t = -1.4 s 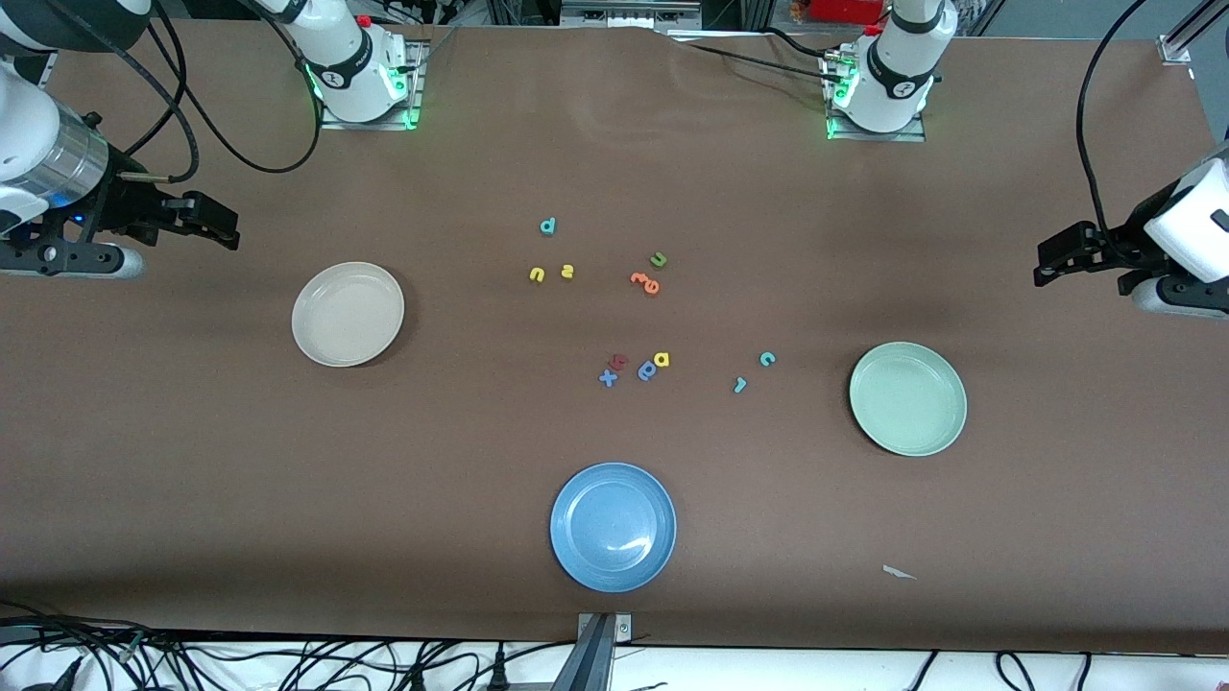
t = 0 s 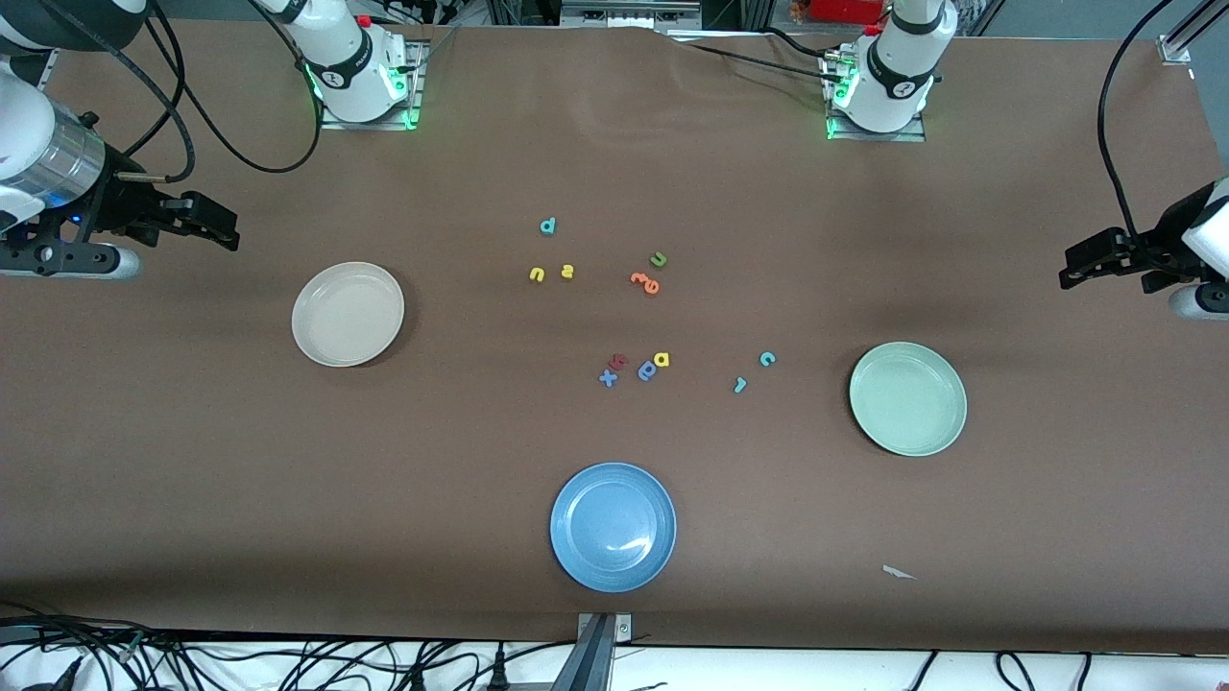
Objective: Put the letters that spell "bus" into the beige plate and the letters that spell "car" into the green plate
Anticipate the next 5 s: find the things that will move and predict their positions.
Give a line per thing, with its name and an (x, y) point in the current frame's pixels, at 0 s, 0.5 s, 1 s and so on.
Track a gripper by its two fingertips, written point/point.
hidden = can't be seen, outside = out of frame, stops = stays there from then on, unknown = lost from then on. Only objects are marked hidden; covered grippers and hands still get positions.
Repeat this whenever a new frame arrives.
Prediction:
robot's left gripper: (1064, 279)/(1140, 283) (1056, 282)/(1132, 287) (1053, 282)/(1129, 288) (1053, 282)/(1128, 288) (1053, 282)/(1128, 288) (1053, 282)/(1128, 288) (1053, 282)/(1128, 288) (1053, 282)/(1129, 288) (1048, 282)/(1124, 288) (1036, 290)/(1111, 297) (1017, 295)/(1090, 304)
robot's right gripper: (160, 240)/(233, 244) (160, 241)/(233, 244) (161, 241)/(234, 244) (161, 241)/(234, 244) (161, 241)/(234, 244) (161, 241)/(234, 244) (161, 241)/(234, 245) (161, 241)/(234, 245) (169, 248)/(240, 251) (193, 267)/(261, 270) (215, 285)/(280, 282)

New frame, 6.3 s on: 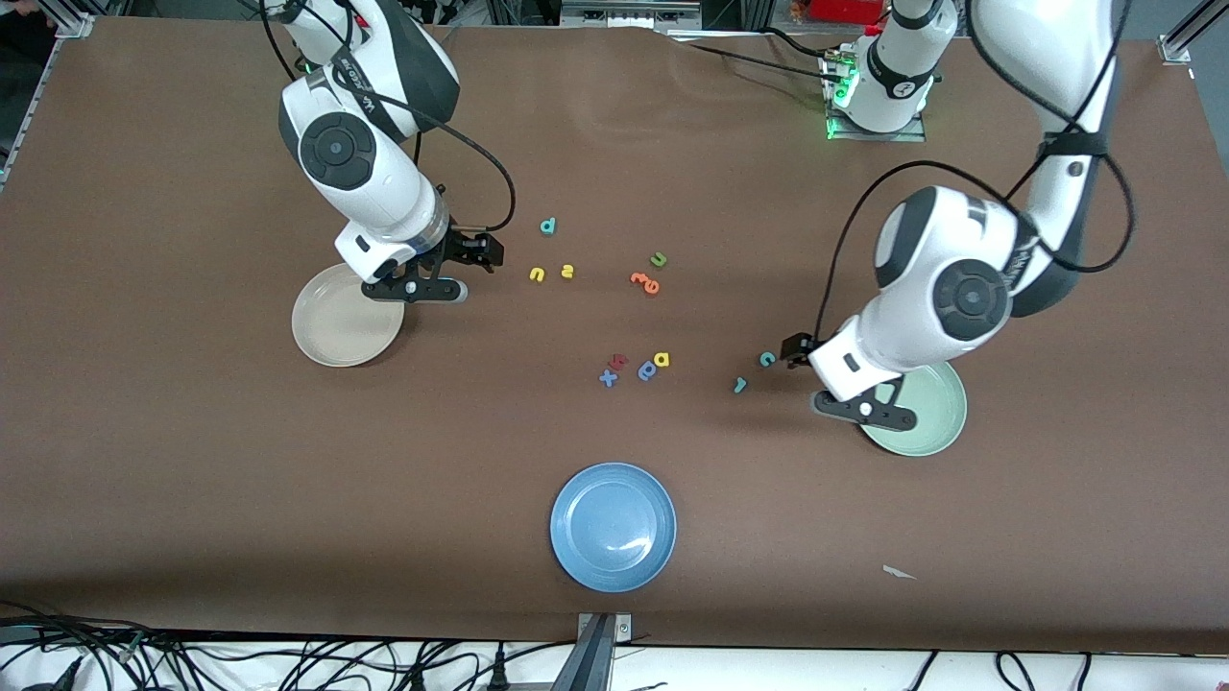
teal letter c: (766, 359) hidden hidden hidden hidden hidden hidden hidden hidden hidden (897, 388)
robot's left gripper: (790, 361)/(849, 375) (732, 360)/(785, 371) (738, 362)/(786, 374) (741, 362)/(777, 371) (747, 360)/(777, 368) (753, 355)/(777, 361) (756, 356)/(773, 360) (757, 356)/(772, 360) (778, 366)/(794, 369) (864, 384)/(881, 386) (891, 387)/(924, 392)
robot's right gripper: (431, 266)/(488, 268) (444, 269)/(499, 268) (482, 275)/(532, 271) (500, 270)/(547, 266) (508, 278)/(554, 275) (513, 281)/(558, 278) (509, 282)/(553, 279) (511, 282)/(549, 279) (515, 282)/(548, 279) (521, 281)/(545, 279) (525, 281)/(541, 279)

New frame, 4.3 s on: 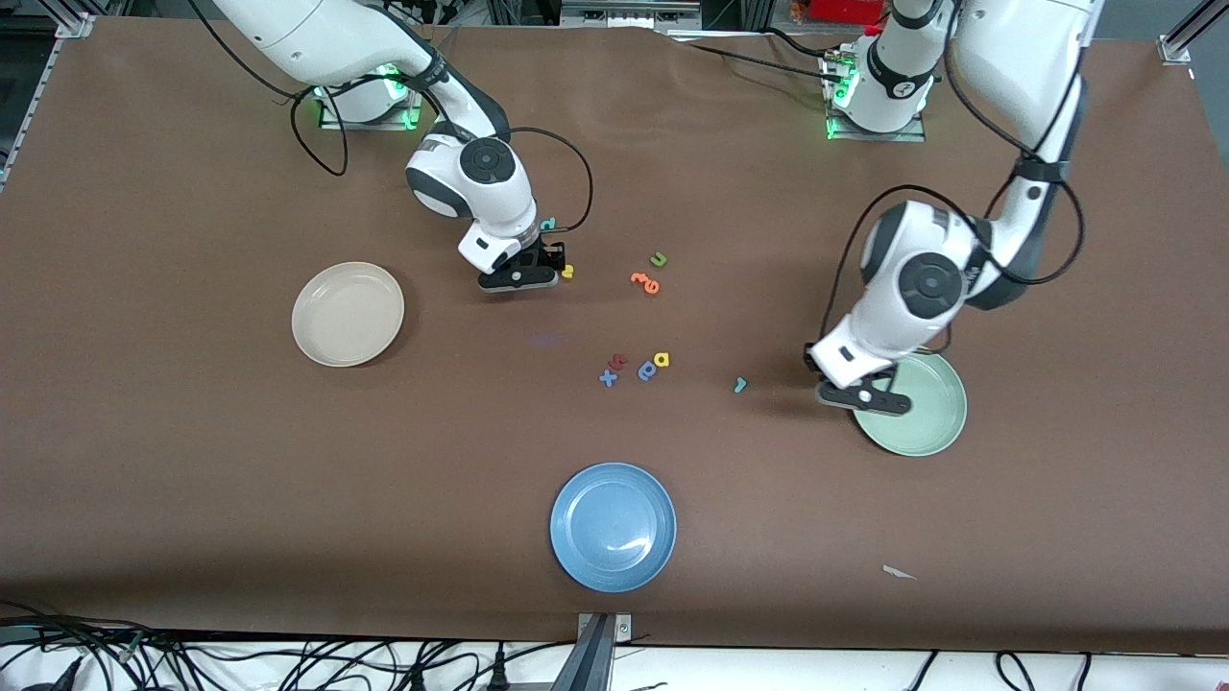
robot's left gripper: (822, 376)/(838, 379) (899, 388)/(916, 390) (875, 391)/(927, 399) (756, 376)/(810, 384) (726, 378)/(772, 385) (720, 373)/(756, 379) (719, 382)/(749, 387) (726, 386)/(742, 388) (730, 387)/(739, 389) (741, 399)/(747, 400) (826, 406)/(832, 407)
robot's right gripper: (517, 281)/(547, 279) (523, 281)/(542, 279) (524, 282)/(541, 280) (477, 290)/(495, 288) (386, 286)/(405, 281) (346, 290)/(364, 284) (343, 297)/(375, 285) (401, 286)/(434, 278) (488, 259)/(520, 255) (531, 266)/(563, 264) (551, 287)/(583, 287)

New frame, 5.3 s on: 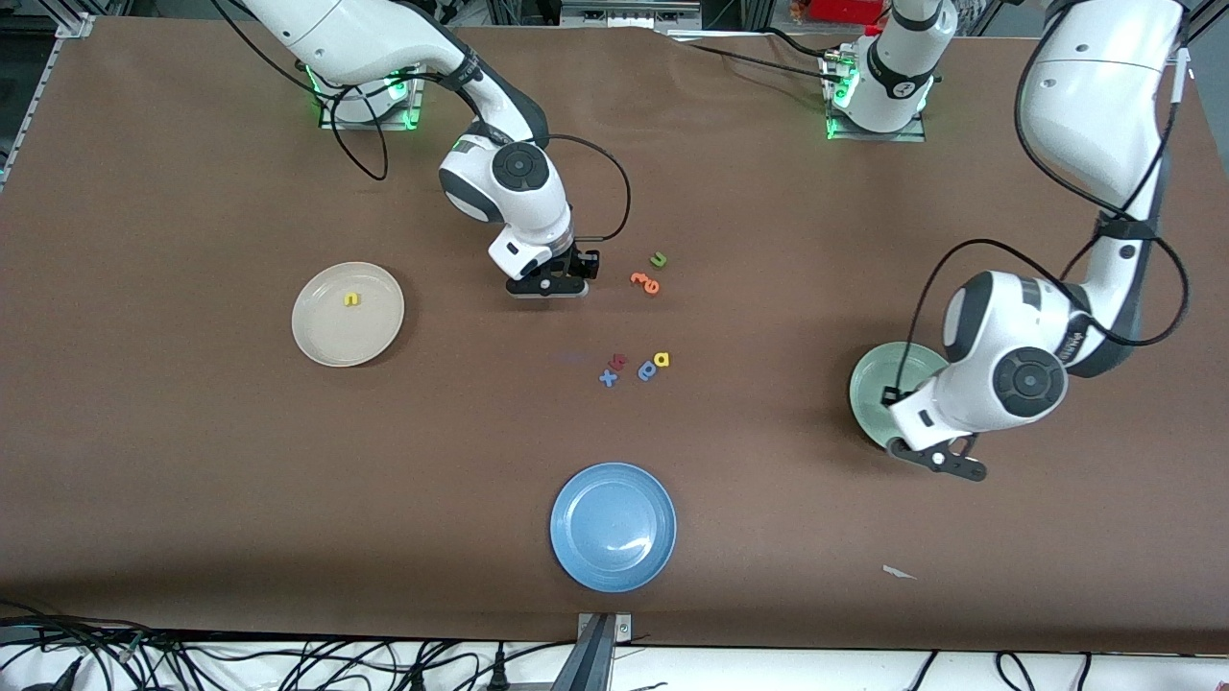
yellow letter s: hidden hidden hidden hidden hidden (528, 288) hidden hidden (386, 299) stops
robot's left gripper: (901, 413)/(908, 415) (892, 409)/(933, 419) (785, 397)/(838, 388) (704, 398)/(741, 365) (679, 397)/(691, 350) (678, 389)/(674, 342) (661, 373)/(656, 328) (662, 372)/(657, 334) (660, 371)/(656, 340) (658, 368)/(655, 344) (657, 364)/(655, 350)
robot's right gripper: (550, 285)/(581, 284) (548, 273)/(578, 272) (550, 272)/(577, 270) (556, 272)/(574, 271) (560, 275)/(570, 274) (478, 288)/(489, 287) (383, 295)/(394, 291) (362, 298)/(376, 293) (366, 296)/(394, 288) (455, 258)/(484, 256) (507, 228)/(535, 227)

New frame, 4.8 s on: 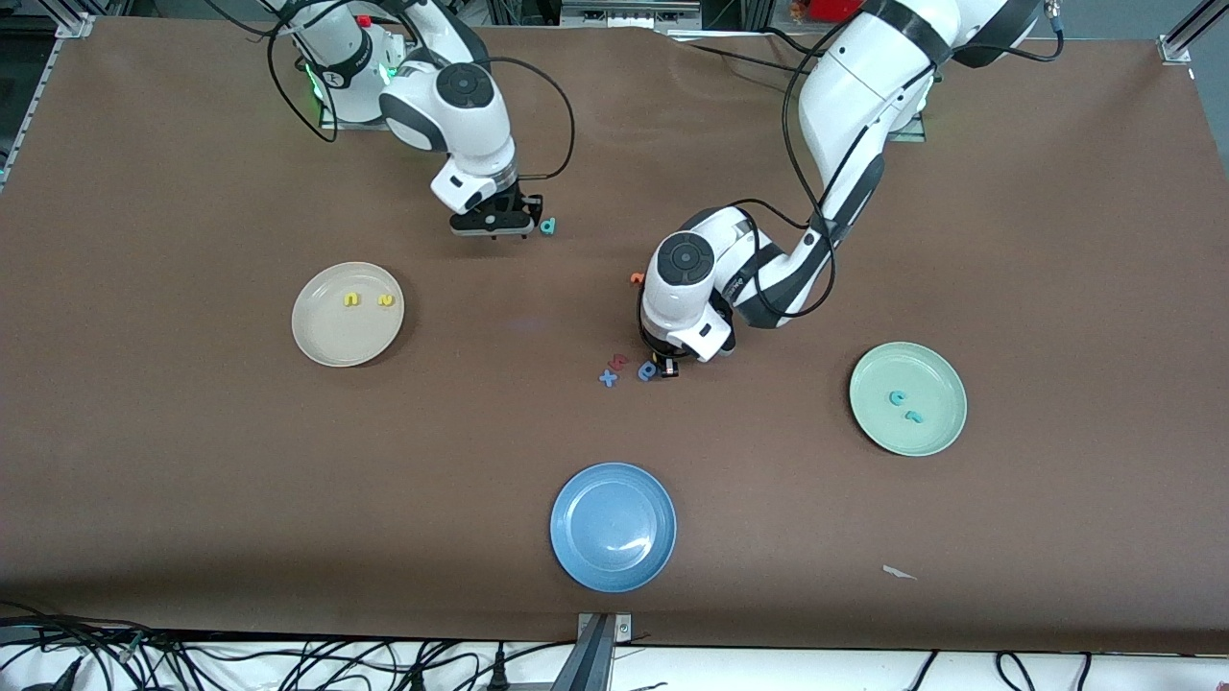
teal letter b: (547, 227) (547, 227) (547, 227) (547, 227) (547, 227) (547, 227) (524, 251) (458, 281) hidden (340, 317) (339, 317)
robot's left gripper: (657, 365)/(655, 348) (657, 364)/(655, 350) (684, 392)/(685, 378) (752, 390)/(761, 377) (833, 385)/(849, 380) (903, 399)/(920, 401) (894, 415)/(945, 420) (948, 418)/(1009, 421) (994, 407)/(1058, 411) (1020, 328)/(1095, 333) (1034, 248)/(1115, 253)
robot's right gripper: (494, 238)/(522, 237) (530, 215)/(557, 214) (522, 223)/(562, 220) (525, 223)/(566, 219) (527, 227)/(561, 224) (542, 231)/(556, 229) (528, 250)/(541, 248) (448, 286)/(463, 284) (367, 301)/(382, 296) (330, 307)/(364, 296) (319, 312)/(372, 299)

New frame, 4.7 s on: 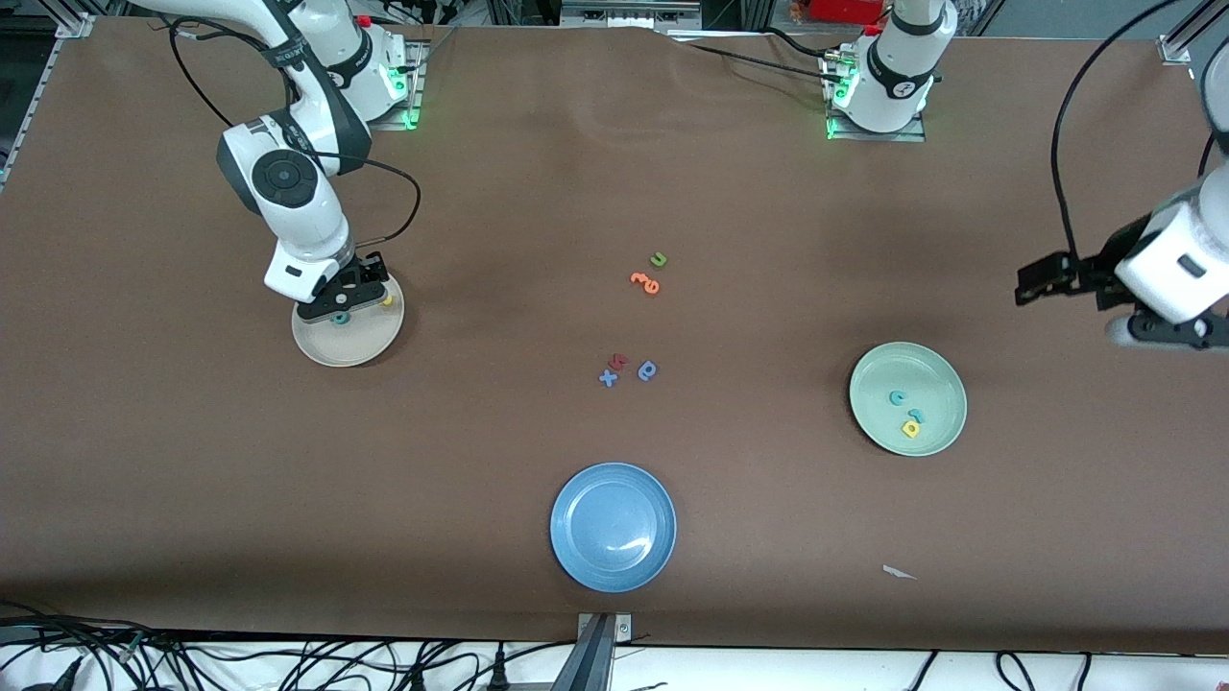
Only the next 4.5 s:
robot's left gripper: (1020, 294)/(1095, 299) (1035, 245)/(1116, 250) (1036, 243)/(1117, 247) (1044, 242)/(1124, 245) (1063, 244)/(1142, 244) stops
robot's right gripper: (326, 306)/(371, 293) (308, 315)/(363, 303) (248, 296)/(314, 286) (168, 281)/(239, 278) (139, 241)/(212, 239) (125, 249)/(200, 248) (118, 252)/(193, 252) (114, 252)/(190, 252) stops

